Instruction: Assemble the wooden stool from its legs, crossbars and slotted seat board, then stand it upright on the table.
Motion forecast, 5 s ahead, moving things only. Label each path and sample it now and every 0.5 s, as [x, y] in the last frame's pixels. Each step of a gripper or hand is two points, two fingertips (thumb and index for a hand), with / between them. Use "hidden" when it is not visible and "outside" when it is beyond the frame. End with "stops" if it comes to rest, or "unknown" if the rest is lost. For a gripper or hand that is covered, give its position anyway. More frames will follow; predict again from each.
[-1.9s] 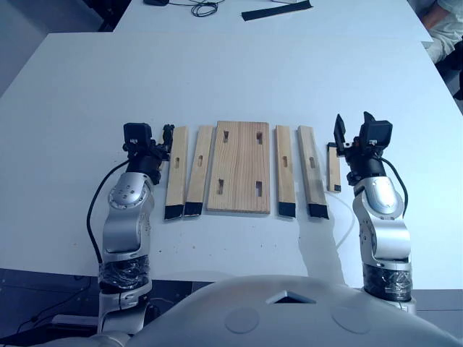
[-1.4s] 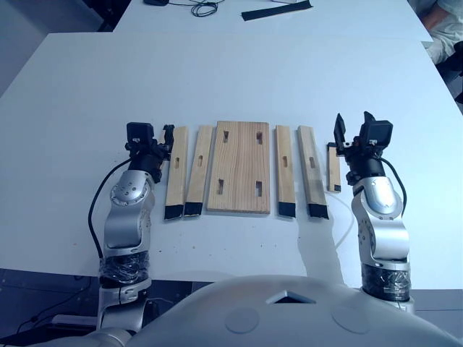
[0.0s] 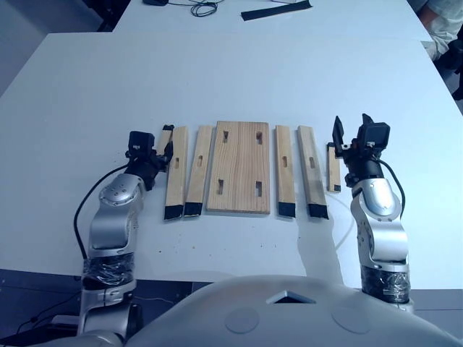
short wooden crossbar: [163, 148] [163, 148] [163, 148] [163, 148] [165, 146] [182, 70] [260, 99] [283, 126] [271, 152] [269, 162] [270, 168]
left gripper: [148, 139]/[171, 141] [149, 143]/[170, 147] [150, 148]/[169, 153] [153, 146]/[171, 153] [157, 150]/[168, 153] [174, 78]/[185, 82] [245, 111]/[253, 123] [270, 138]/[276, 153] [264, 161]/[270, 176] [263, 169]/[268, 184] [263, 173]/[268, 189]
right gripper: [337, 116]/[362, 114] [336, 119]/[361, 116] [334, 122]/[360, 119] [333, 123]/[359, 121] [334, 122]/[360, 121] [349, 105]/[376, 101] [306, 120]/[317, 104] [285, 136]/[288, 115] [281, 153]/[280, 131] [271, 168]/[268, 145] [260, 183]/[255, 160]

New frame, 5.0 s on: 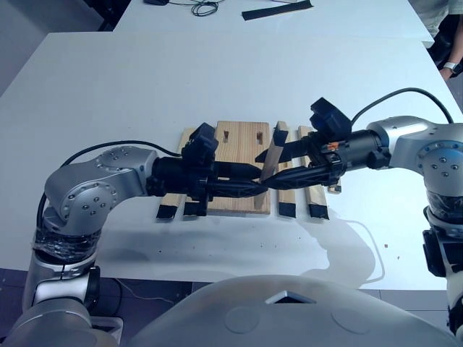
short wooden crossbar: [270, 168] [268, 169] [268, 165] [271, 159] [317, 139] [325, 145] [325, 154] [323, 155] [321, 153] stops
left gripper: [263, 173]/[268, 189] [261, 174]/[266, 189] [260, 172]/[265, 187] [253, 154]/[260, 171] [241, 150]/[250, 165] [240, 151]/[250, 167] [240, 152]/[250, 167] [241, 151]/[251, 166] [242, 150]/[251, 165] [242, 149]/[252, 163] [242, 146]/[252, 160]
right gripper: [260, 183]/[255, 160] [255, 182]/[250, 159] [255, 171]/[251, 158] [258, 163]/[256, 149] [302, 144]/[303, 130] [312, 151]/[314, 137] [311, 160]/[312, 147] [309, 160]/[310, 147] [307, 159]/[308, 146] [305, 157]/[306, 145] [304, 163]/[309, 147]

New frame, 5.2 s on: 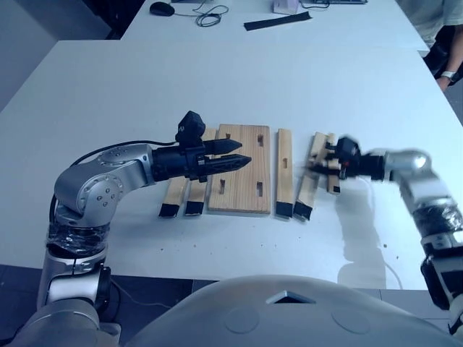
short wooden crossbar: [323, 151] [319, 152] [320, 153] [320, 153] [321, 153] [321, 153] [322, 153] [321, 153] [321, 153] [314, 150] [312, 148]
left gripper: [242, 145]/[252, 159] [241, 145]/[251, 158] [240, 145]/[250, 158] [238, 140]/[248, 153] [236, 134]/[247, 144] [236, 133]/[247, 143] [234, 134]/[246, 145] [231, 135]/[243, 146] [230, 138]/[241, 148] [230, 140]/[241, 150] [227, 142]/[238, 151]
right gripper: [304, 167]/[311, 148] [302, 168]/[308, 149] [308, 149]/[316, 126] [303, 122]/[312, 97] [284, 107]/[293, 84] [283, 127]/[290, 106] [288, 117]/[290, 90] [282, 167]/[283, 138] [285, 215]/[286, 192] [298, 219]/[298, 197] [303, 208]/[309, 189]
human hand: outside outside outside outside outside [430, 48]/[428, 54] [432, 40]/[433, 46] [432, 33]/[434, 40] [437, 37]/[439, 44] [442, 38]/[444, 45] outside

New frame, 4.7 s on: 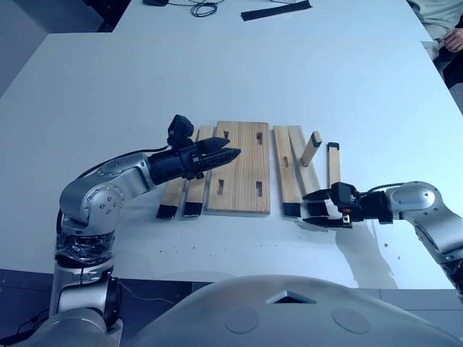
short wooden crossbar: [310, 149] [313, 147] [315, 146] [318, 145] [316, 145] [323, 119] [338, 76] [351, 48] [359, 45] [356, 62] [352, 78]
greyish slotted wooden leg: [307, 171] [306, 170] [306, 168] [307, 168] [306, 167] [303, 144] [300, 106] [291, 83] [278, 83] [273, 92] [269, 101]
left gripper: [230, 141]/[241, 150] [226, 143]/[237, 152] [221, 145]/[233, 153] [220, 145]/[232, 154] [221, 145]/[233, 154] [220, 135]/[232, 143] [219, 119]/[230, 124] [235, 108]/[245, 117] [271, 105]/[280, 125] [278, 100]/[287, 120] [285, 95]/[294, 115]
right gripper: [302, 220]/[302, 197] [303, 203]/[313, 185] [305, 185]/[323, 173] [302, 182]/[324, 172] [304, 183]/[323, 174] [307, 164]/[324, 156] [308, 134]/[326, 125] [311, 121]/[327, 108] [316, 134]/[324, 113] [309, 145]/[315, 123] [302, 156]/[307, 133]

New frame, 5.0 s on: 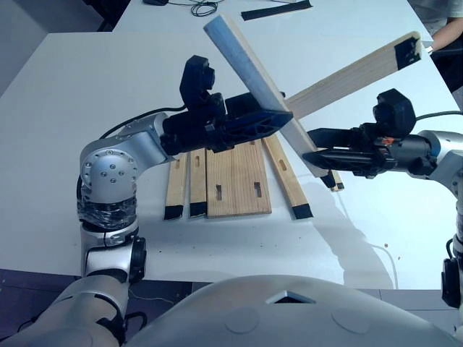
short wooden crossbar: [352, 78] [339, 90] [341, 92] [326, 99] [274, 116] [237, 139] [232, 153] [232, 160] [232, 168] [232, 171] [233, 174]
greyish slotted wooden leg: [269, 101] [261, 117] [262, 120] [255, 120] [214, 125] [186, 139] [183, 151] [181, 159] [179, 166] [180, 168] [181, 169]
left gripper: [285, 95]/[294, 115] [290, 102]/[297, 124] [290, 106]/[294, 124] [279, 108]/[285, 124] [238, 116]/[243, 135] [208, 132]/[213, 154] [204, 143]/[208, 166] [204, 150]/[207, 174] [203, 158]/[206, 181] [205, 160]/[206, 184] [206, 162]/[207, 186]
right gripper: [302, 156]/[307, 133] [294, 167]/[298, 143] [297, 170]/[300, 145] [302, 177]/[302, 149] [315, 185]/[320, 159] [320, 188]/[329, 164] [318, 187]/[327, 164] [317, 188]/[327, 165] stops

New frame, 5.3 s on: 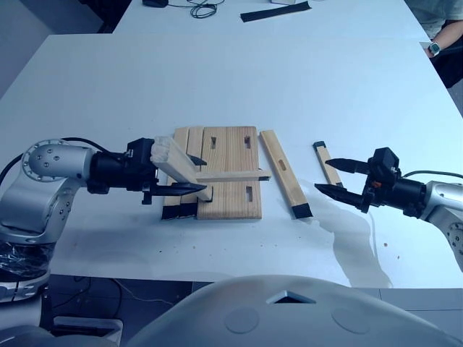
short wooden crossbar: [233, 176] [234, 174] [236, 173] [238, 172] [237, 179] [236, 184] [236, 184] [236, 184] [236, 184] [235, 185] [234, 187]
slotted wooden leg: [176, 173] [177, 173] [178, 173] [179, 173] [178, 173] [178, 173] [173, 173] [166, 172] [161, 172] [162, 171] [167, 169]
slotted wooden seat board: [229, 173] [231, 172] [233, 172] [234, 172] [234, 175] [233, 177] [233, 177] [233, 177] [233, 177] [235, 177] [238, 178]
greyish slotted wooden leg: [182, 170] [185, 169] [188, 168] [190, 168] [188, 180] [185, 188] [185, 188] [185, 188] [185, 188] [184, 187] [183, 184]
left gripper: [207, 163]/[207, 187] [209, 163]/[209, 185] [212, 162]/[212, 184] [213, 162]/[214, 184] [203, 169]/[204, 192] [178, 177]/[185, 199] [161, 182]/[174, 201] [154, 187]/[168, 203] [150, 185]/[165, 199] [152, 178]/[165, 191] [156, 176]/[167, 189]
right gripper: [314, 185]/[325, 162] [312, 187]/[322, 163] [310, 188]/[319, 164] [308, 189]/[316, 165] [308, 191]/[317, 167] [316, 194]/[326, 170] [319, 196]/[331, 173] [317, 197]/[329, 175] stops

